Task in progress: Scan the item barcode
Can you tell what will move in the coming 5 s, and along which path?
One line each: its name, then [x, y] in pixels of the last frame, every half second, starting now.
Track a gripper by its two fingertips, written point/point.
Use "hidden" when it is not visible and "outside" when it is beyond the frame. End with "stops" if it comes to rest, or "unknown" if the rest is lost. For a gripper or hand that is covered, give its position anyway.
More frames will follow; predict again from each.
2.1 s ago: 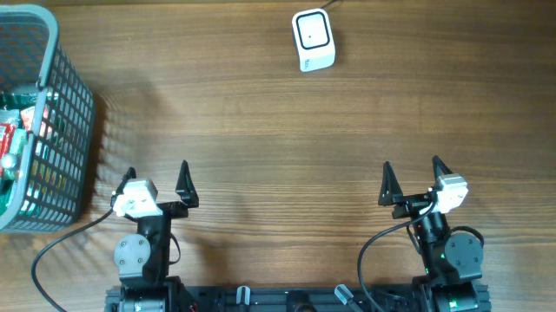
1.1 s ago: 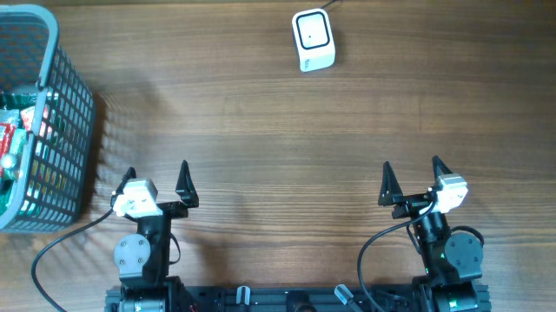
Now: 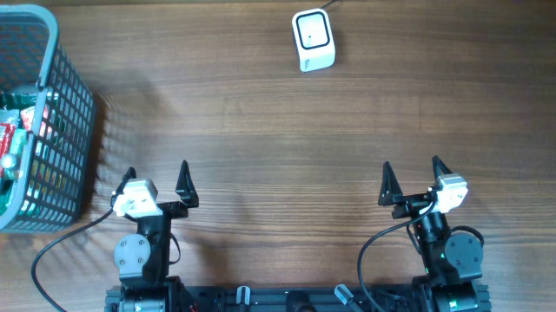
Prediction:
robot's left gripper: [138, 167]/[183, 162] [138, 167]/[183, 162] [138, 167]/[183, 162] [138, 167]/[183, 162] [138, 167]/[183, 162] [138, 167]/[183, 162] [138, 167]/[183, 162] [138, 167]/[183, 162] [139, 157]/[186, 158] [101, 172]/[158, 158] outside/[46, 65]

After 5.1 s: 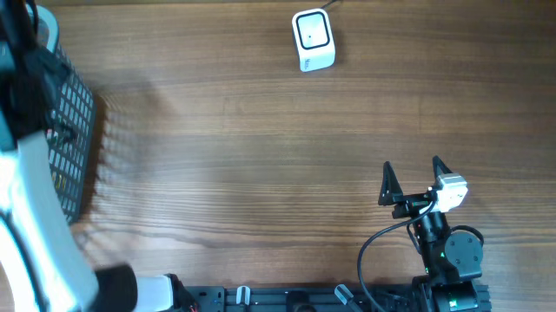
small bottle of yellow liquid: [31, 169] [31, 169] [31, 169] [31, 169] [31, 169] [30, 169] [26, 171] hidden [202, 54] [318, 132] [339, 146]
robot's left gripper: outside/[30, 64] outside outside [12, 180]/outside [30, 178]/[10, 155] [34, 173]/[28, 165] outside outside [237, 70]/[250, 68] [316, 126]/[325, 130] [332, 139]/[342, 144]

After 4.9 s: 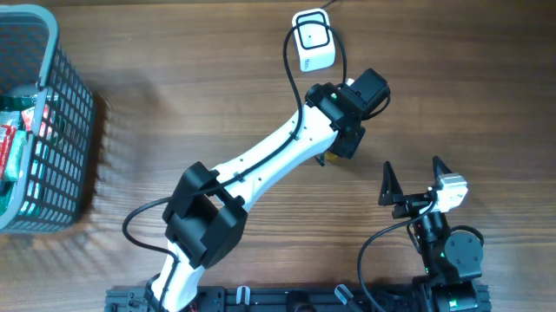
pink tissue pack: [36, 120] [36, 120] [36, 120] [36, 120] [36, 120] hidden hidden hidden [94, 68] hidden hidden
jar with green lid: [47, 128] [47, 128] [47, 128] [47, 128] [47, 128] [47, 128] [47, 128] [27, 77] [151, 96] [281, 144] [293, 155]
robot's left gripper: [331, 137]/[340, 142] [323, 134]/[360, 155] [151, 8]/[213, 2] outside [10, 124]/[45, 92] [25, 133]/[59, 104] [44, 131]/[59, 118] outside [128, 92]/[155, 86] [273, 128]/[294, 128] [282, 142]/[308, 145]

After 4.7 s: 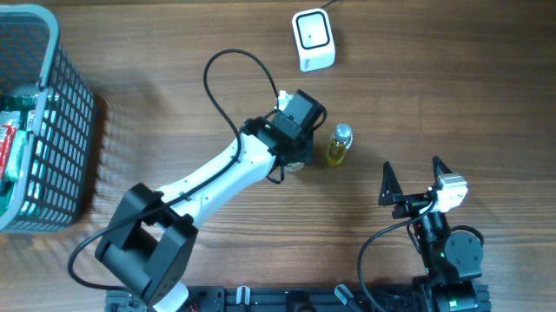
green and white flat pouch: [21, 153] [21, 153] [21, 153] [21, 153] [21, 153] [21, 153] [21, 153] [20, 151] [11, 143] [10, 97] [198, 131]
small mint-green packet: [15, 154] [15, 154] [15, 154] [15, 154] [15, 154] hidden hidden hidden hidden hidden [198, 132]
red stick sachet: [3, 153] [3, 153] [3, 153] [3, 153] [3, 153] [3, 153] [3, 153] [3, 153] [3, 153] hidden [189, 130]
robot's left gripper: [284, 141]/[304, 144] [277, 144]/[317, 150] [246, 93]/[291, 94] outside outside outside/[41, 144] [2, 156]/[44, 142] [14, 159]/[47, 153] [7, 132]/[9, 131] outside [196, 126]/[198, 126]

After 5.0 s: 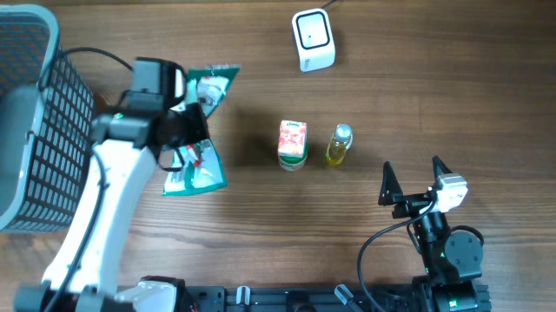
green and white flat pouch: [198, 131] [212, 149] stops
small mint-green packet: [198, 132] [211, 146] stops
red stick sachet: [189, 130] [200, 141] [195, 139] [190, 136] [187, 134] hidden hidden hidden hidden hidden [211, 127]
robot's left gripper: [196, 126]/[198, 126] [209, 144]/[211, 144] [209, 150]/[226, 146] [200, 146]/[241, 142] [197, 130]/[239, 126] [197, 130]/[239, 126] [213, 118]/[253, 116] [213, 118]/[253, 116] [214, 111]/[255, 109] [213, 140]/[247, 134] [218, 115]/[242, 94]
robot's right gripper: [387, 163]/[432, 158] [387, 163]/[432, 158] [387, 163]/[432, 158] [387, 163]/[432, 158] [387, 163]/[432, 158] [387, 163]/[432, 158] [387, 163]/[432, 158] [387, 163]/[432, 158] [387, 163]/[432, 158] [360, 179]/[392, 166] [334, 166]/[353, 157]

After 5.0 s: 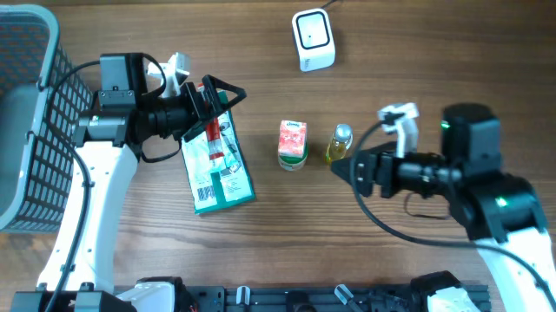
red stick sachet: [211, 127] [217, 128] [216, 128] [208, 126] [208, 123] [233, 133] [275, 152] [318, 115] [344, 43] hidden [321, 23]
robot's left gripper: [218, 115]/[242, 94] [232, 124]/[255, 104] [215, 118]/[235, 92] [215, 122]/[235, 94] [215, 122]/[234, 94] [142, 115]/[163, 81] [131, 129]/[163, 102] stops
robot's right gripper: [334, 166]/[353, 157] [222, 156]/[238, 145] [219, 149]/[236, 142] [212, 149]/[226, 145] [207, 153]/[213, 151] [226, 156]/[226, 155] [320, 188]/[320, 187] [326, 188]/[326, 187] [356, 47]/[357, 46] [349, 23]/[350, 22] [345, 49]/[345, 48]

